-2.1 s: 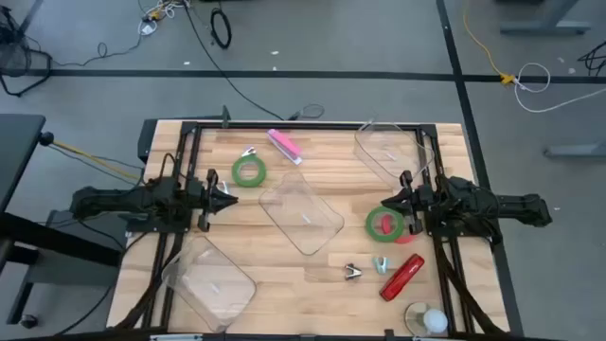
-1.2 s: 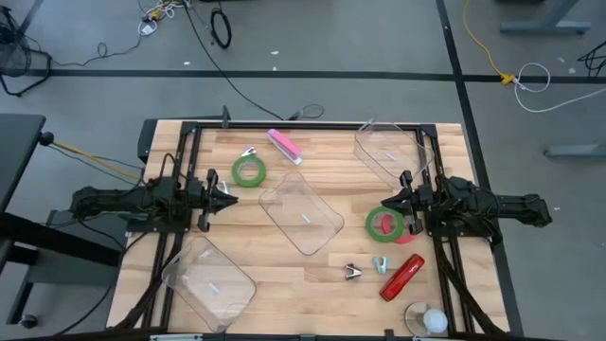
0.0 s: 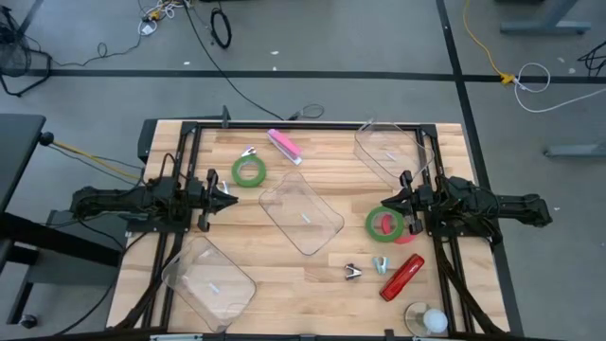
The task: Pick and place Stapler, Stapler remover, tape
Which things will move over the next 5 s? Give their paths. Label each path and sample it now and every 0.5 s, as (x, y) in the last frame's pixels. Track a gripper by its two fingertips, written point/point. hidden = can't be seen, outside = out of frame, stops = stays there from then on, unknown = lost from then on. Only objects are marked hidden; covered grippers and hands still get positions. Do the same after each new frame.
robot's right gripper: (381, 204)/(381, 203) (381, 204)/(381, 203) (381, 204)/(381, 203) (381, 204)/(381, 203) (381, 204)/(381, 203) (381, 204)/(381, 203) (381, 204)/(381, 203) (381, 204)/(381, 202) (385, 201)/(385, 200) (403, 186)/(402, 184) (429, 165)/(429, 163)

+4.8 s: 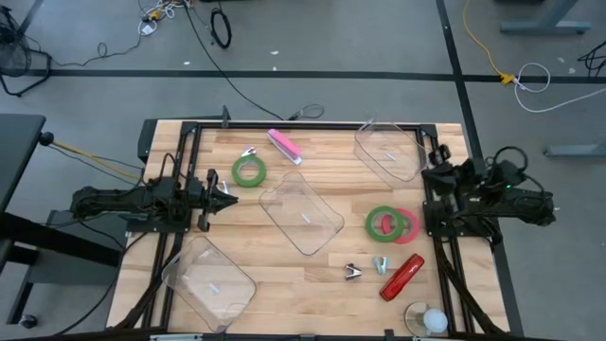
robot's right gripper: (421, 173)/(420, 172) (440, 151)/(439, 149) (443, 142)/(442, 141) (430, 148)/(430, 146) (426, 157)/(425, 155) (417, 164)/(415, 162) (424, 190)/(422, 188) (419, 228)/(417, 226) (436, 260)/(434, 259) (448, 274)/(446, 273) (432, 280)/(431, 278)

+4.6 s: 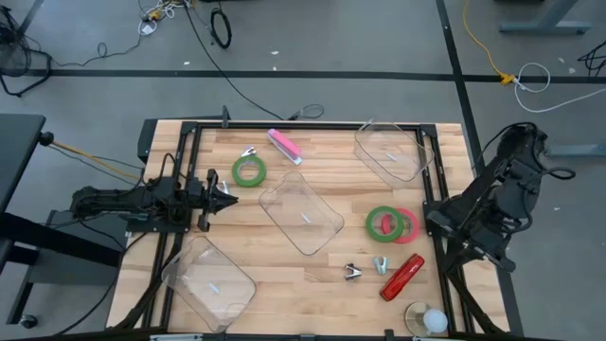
robot's right gripper: (446, 276)/(444, 274) (431, 280)/(429, 278) (421, 279)/(419, 278) (416, 277)/(415, 276) (414, 278)/(410, 275) (417, 282)/(404, 271) (415, 283)/(400, 270) (412, 280)/(399, 269) stops

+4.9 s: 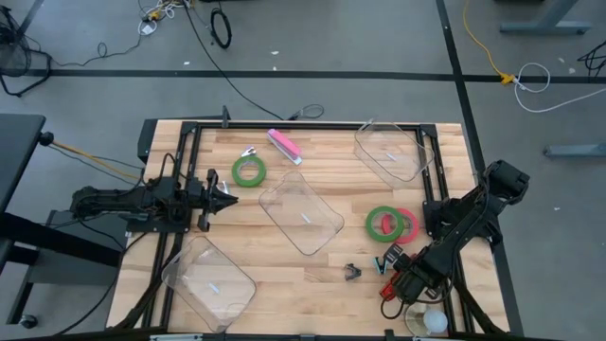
red stapler: (401, 277) (401, 281) (400, 286) (399, 291) (387, 284) (375, 271) (350, 240) (330, 211) (317, 203) (307, 199) (304, 202)
robot's right gripper: (410, 278)/(401, 271) (411, 277)/(403, 271) (411, 283)/(403, 277) (407, 290)/(398, 283) (394, 284)/(385, 275) (382, 270)/(374, 261) (354, 246)/(349, 235) (333, 219)/(332, 209) (316, 211)/(316, 202) (309, 201)/(312, 193) (304, 207)/(309, 201)

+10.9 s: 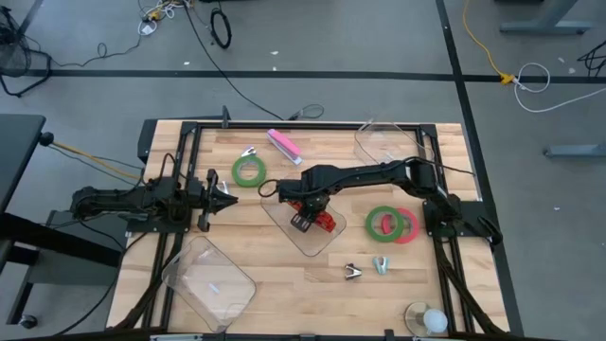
robot's right gripper: (311, 216)/(316, 209) (312, 217)/(317, 210) (308, 221)/(316, 209) (305, 211)/(312, 201) (310, 204)/(317, 192) (339, 208)/(342, 195) (367, 213)/(365, 199) (378, 216)/(372, 204) stops

